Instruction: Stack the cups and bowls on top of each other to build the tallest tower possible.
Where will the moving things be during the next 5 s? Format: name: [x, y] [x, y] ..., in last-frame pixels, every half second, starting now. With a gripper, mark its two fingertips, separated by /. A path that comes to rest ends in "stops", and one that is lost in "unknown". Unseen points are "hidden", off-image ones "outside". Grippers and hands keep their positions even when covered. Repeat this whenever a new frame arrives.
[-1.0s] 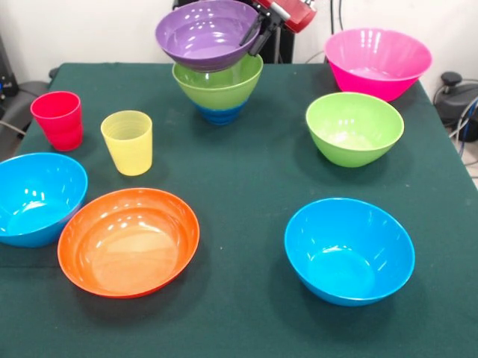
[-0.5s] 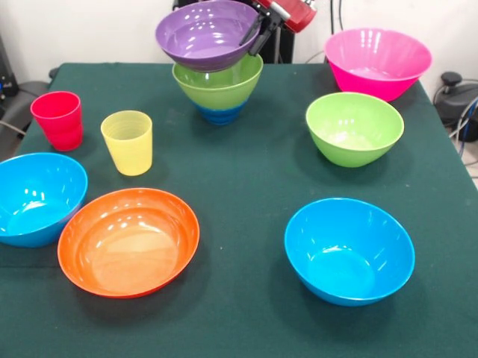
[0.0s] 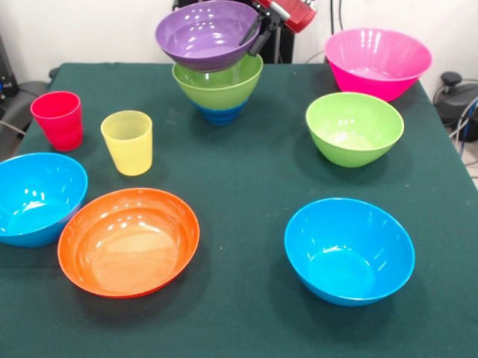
purple bowl: [208, 36] [206, 36] [201, 36] [199, 37] [199, 39] [198, 44] [197, 45] [197, 45] [200, 46] [203, 47] [207, 48]
gripper: [250, 51]/[250, 51] [250, 51]/[250, 51] [249, 51]/[249, 51] [240, 51]/[240, 51] [239, 51]/[239, 51] [239, 52]/[239, 52] [237, 58]/[237, 58] [236, 59]/[236, 59] [236, 59]/[236, 59] [239, 60]/[239, 60] [242, 60]/[242, 60]

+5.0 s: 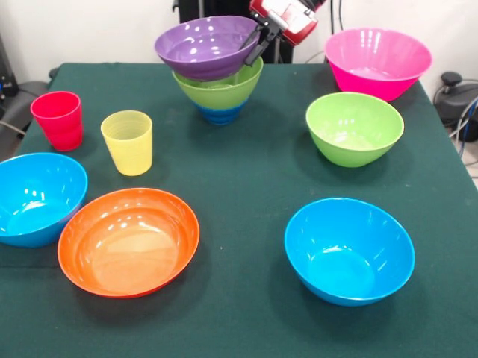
purple bowl: [207, 48] [213, 48] [216, 62] [216, 64] stops
gripper: [247, 60]/[247, 60] [254, 61]/[251, 59] [255, 71]/[235, 54] [251, 71]/[230, 55] [250, 79]/[229, 63] [251, 91]/[230, 77] [266, 97]/[244, 84] [272, 100]/[249, 88] [272, 98]/[250, 86] [246, 95]/[223, 84] [244, 82]/[221, 72]

